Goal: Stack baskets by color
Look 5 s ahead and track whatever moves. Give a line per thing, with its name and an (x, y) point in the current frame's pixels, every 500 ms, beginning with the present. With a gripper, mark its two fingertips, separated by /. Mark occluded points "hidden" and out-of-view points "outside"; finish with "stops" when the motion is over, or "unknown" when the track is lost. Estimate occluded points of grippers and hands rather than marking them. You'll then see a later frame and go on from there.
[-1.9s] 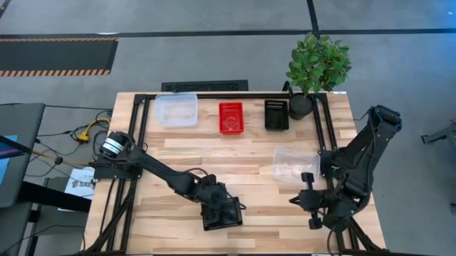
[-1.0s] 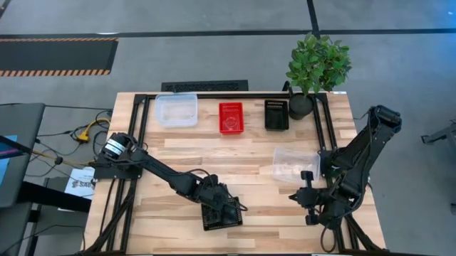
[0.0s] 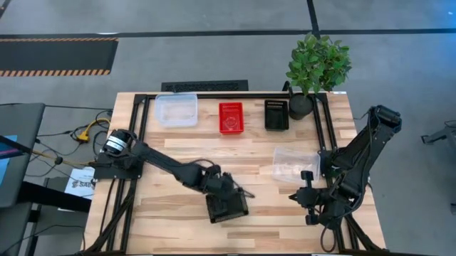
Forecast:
black plastic basket: (227, 206) (254, 161) (259, 101) (271, 107) (276, 109) (276, 110) (276, 113) stops
robot's left gripper: (227, 192)/(227, 193) (248, 151)/(248, 151) (251, 101)/(251, 101) (263, 103)/(263, 103) (268, 108)/(268, 108) (267, 107)/(267, 107) (268, 108)/(269, 108) (267, 109)/(270, 108) (268, 107)/(275, 106) (262, 102)/(270, 102) (242, 75)/(251, 79)
robot's right gripper: (289, 198)/(289, 197) (289, 197)/(289, 196) (286, 193)/(286, 192) (283, 189)/(283, 188) (284, 190)/(284, 190) (284, 190)/(284, 190) (284, 191)/(284, 190) (284, 191)/(284, 190) (285, 191)/(285, 191) (285, 192)/(285, 191) (278, 179)/(278, 179)

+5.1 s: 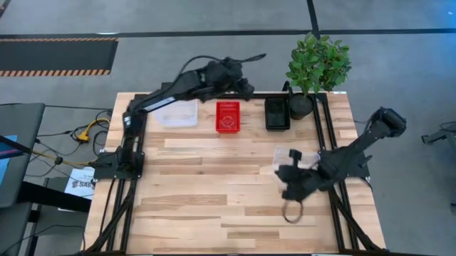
robot's left gripper: (237, 74)/(246, 79) (194, 102)/(201, 110) (205, 148)/(205, 158) (204, 150)/(202, 160) (204, 150)/(202, 161) (204, 151)/(202, 161) stops
robot's right gripper: (275, 172)/(275, 172) (271, 117)/(271, 117) (269, 102)/(269, 102) (263, 103)/(263, 103) (268, 102)/(268, 102) (264, 109)/(266, 107) (259, 109)/(266, 105) (259, 108)/(265, 106) (259, 110)/(263, 108) (261, 106)/(261, 106) (259, 103)/(259, 103)

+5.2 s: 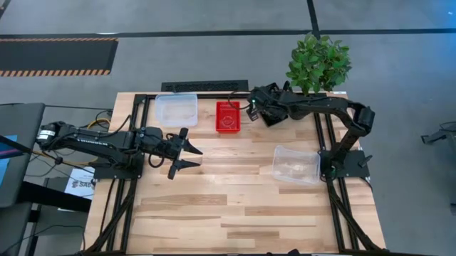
robot's left gripper: (203, 154)/(200, 164) (203, 155)/(200, 165) (202, 155)/(200, 165) (202, 157)/(199, 167) (201, 158)/(198, 168) (201, 158)/(198, 168) (201, 160)/(198, 169) (199, 165)/(195, 174) (199, 167)/(194, 176) (200, 163)/(196, 172) (205, 155)/(204, 164)
robot's right gripper: (261, 103)/(262, 103) (262, 111)/(262, 111) (257, 112)/(261, 110) (253, 110)/(260, 106) (256, 119)/(262, 115) (258, 117)/(258, 116) (259, 114)/(259, 114) (260, 115)/(261, 115) (258, 116)/(262, 115) (255, 109)/(263, 107) (272, 147)/(277, 139)

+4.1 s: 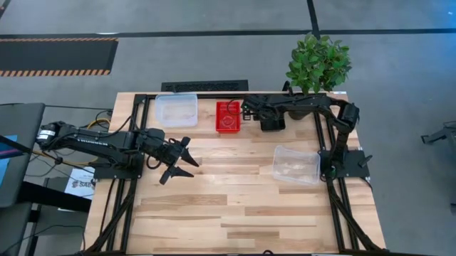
clear plastic container: (296, 166) (296, 166) (296, 166) (296, 166) (296, 166) (277, 169) (242, 166) (235, 166) (235, 166) (234, 168) (226, 175)
robot's left gripper: (199, 167)/(194, 176) (201, 160)/(198, 169) (208, 156)/(207, 166) (221, 162)/(218, 171) (221, 161)/(219, 171) (221, 162)/(219, 171) (218, 169)/(217, 179) (215, 168)/(213, 178) (220, 171)/(218, 183) (232, 174)/(229, 185) (227, 174)/(225, 181)
robot's right gripper: (258, 115)/(262, 115) (256, 110)/(264, 107) (275, 159)/(279, 151) (285, 180)/(288, 172) (288, 180)/(289, 174) (265, 180)/(265, 179) (232, 176)/(232, 176) (223, 179)/(224, 176) (235, 178)/(235, 167) (255, 172)/(257, 162) (253, 170)/(256, 160)

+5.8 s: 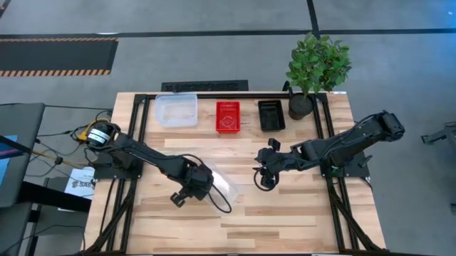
clear plastic container: (213, 187) (214, 186) (214, 186) (214, 186) (214, 186) (207, 192) (190, 200) (179, 193) stops
robot's left gripper: (197, 192)/(197, 192) (202, 186)/(199, 194) (189, 164)/(194, 176) (186, 162)/(193, 170) (194, 167)/(201, 176) (198, 173)/(201, 179) (195, 179)/(195, 179) (195, 175)/(195, 175) (200, 170)/(196, 175) (188, 162)/(188, 174) (169, 171)/(174, 180)

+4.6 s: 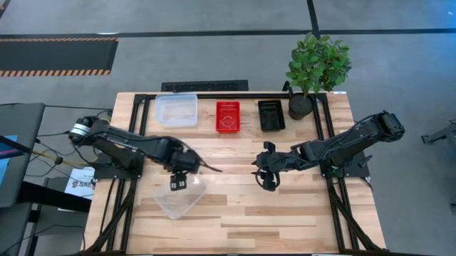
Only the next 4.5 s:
clear plastic container: (180, 194) (180, 194) (181, 194) (185, 188) (181, 156) (169, 115) (171, 93) (172, 99) stops
robot's left gripper: (182, 163)/(183, 175) (169, 175)/(174, 184) (174, 178)/(177, 183) (184, 176)/(184, 177) (187, 141)/(187, 141) (173, 100)/(173, 100) (175, 81)/(175, 81) (177, 86)/(177, 86) stops
robot's right gripper: (251, 173)/(252, 164) (250, 171)/(251, 162) (250, 169)/(250, 159) (250, 168)/(250, 159) (250, 168)/(250, 159) (249, 167)/(250, 158) (254, 164)/(255, 155) (259, 156)/(259, 147) (262, 150)/(263, 141) (263, 144)/(263, 135)

